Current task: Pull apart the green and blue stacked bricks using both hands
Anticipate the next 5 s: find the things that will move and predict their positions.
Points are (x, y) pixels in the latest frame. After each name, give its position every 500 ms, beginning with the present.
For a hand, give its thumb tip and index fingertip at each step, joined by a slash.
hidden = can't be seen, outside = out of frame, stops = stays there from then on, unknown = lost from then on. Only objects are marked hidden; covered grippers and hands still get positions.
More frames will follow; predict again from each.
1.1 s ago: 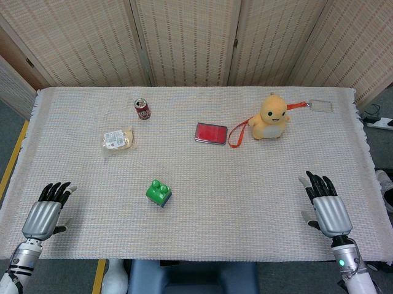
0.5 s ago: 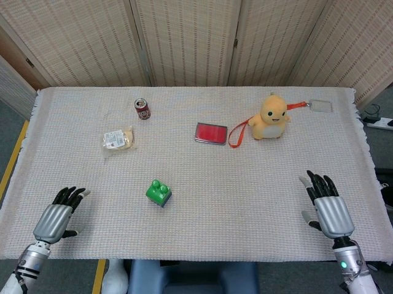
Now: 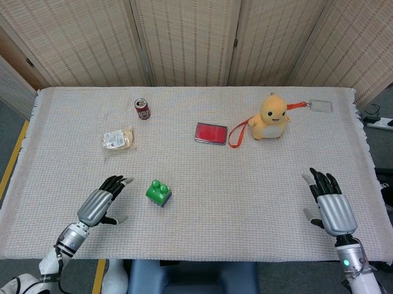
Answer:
green brick: (158, 192) (158, 192) (158, 192) (159, 192) (159, 192) (158, 192) (155, 189) (154, 190) (152, 185) (151, 182) (150, 182)
blue brick: (160, 197) (160, 197) (160, 197) (160, 197) (161, 197) (161, 196) (159, 192) (161, 192) (160, 188) stops
left robot hand: (127, 217)/(133, 179) (150, 207)/(154, 170) (157, 204)/(161, 167) (157, 203)/(161, 168) (159, 203)/(163, 172) (160, 203)/(161, 182) (157, 200)/(157, 179) (156, 201)/(156, 178) (155, 196)/(153, 174) (154, 193)/(152, 171) (153, 192)/(151, 171)
right robot hand: (305, 208)/(302, 175) (307, 206)/(306, 171) (308, 205)/(308, 170) (308, 205)/(308, 170) (308, 205)/(308, 170) (308, 205)/(308, 170) (302, 205)/(300, 171) (268, 208)/(266, 174) (227, 206)/(227, 172) (201, 200)/(203, 165) (183, 199)/(184, 167)

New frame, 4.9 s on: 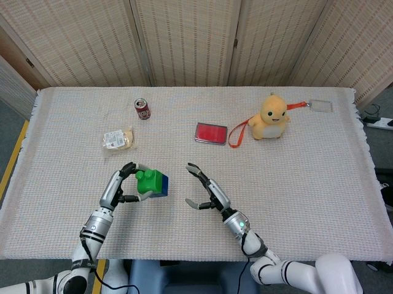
green brick: (149, 182) (154, 184) (159, 186) (161, 187) (165, 199) (163, 197) (156, 195) (148, 193) (140, 192) (139, 194) (145, 208)
blue brick: (158, 186) (163, 188) (167, 191) (170, 192) (173, 192) (174, 191) (182, 188) (192, 186) (209, 183) (213, 182) (212, 178)
left robot hand: (152, 192)/(150, 170) (157, 194)/(155, 172) (161, 197)/(160, 174) (164, 198)/(162, 175) (163, 195)/(161, 176) (161, 192)/(152, 188) (157, 187)/(148, 184) (149, 183)/(140, 182) (142, 183)/(132, 182) (141, 186)/(132, 184) (146, 190)/(144, 168)
right robot hand: (185, 199)/(186, 167) (175, 201)/(175, 169) (171, 203)/(170, 174) (170, 203)/(171, 178) (177, 205)/(173, 181) (177, 203)/(173, 179) (186, 199)/(185, 176) (197, 196)/(194, 174) (214, 193)/(207, 172) (218, 192)/(211, 171) (221, 196)/(211, 168)

